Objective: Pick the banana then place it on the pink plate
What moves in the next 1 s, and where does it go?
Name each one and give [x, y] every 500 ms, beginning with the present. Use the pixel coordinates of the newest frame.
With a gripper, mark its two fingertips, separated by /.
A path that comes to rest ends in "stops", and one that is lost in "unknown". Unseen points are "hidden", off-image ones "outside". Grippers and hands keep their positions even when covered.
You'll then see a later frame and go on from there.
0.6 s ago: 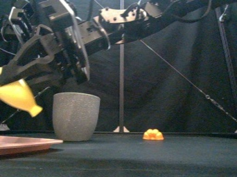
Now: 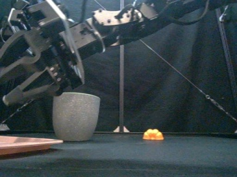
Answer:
left gripper: [67, 42]/[66, 44] [66, 43]/[66, 45] [65, 46]/[64, 48]
right gripper: [0, 80]/[4, 101] [92, 43]/[95, 58] [142, 54]/[142, 64]

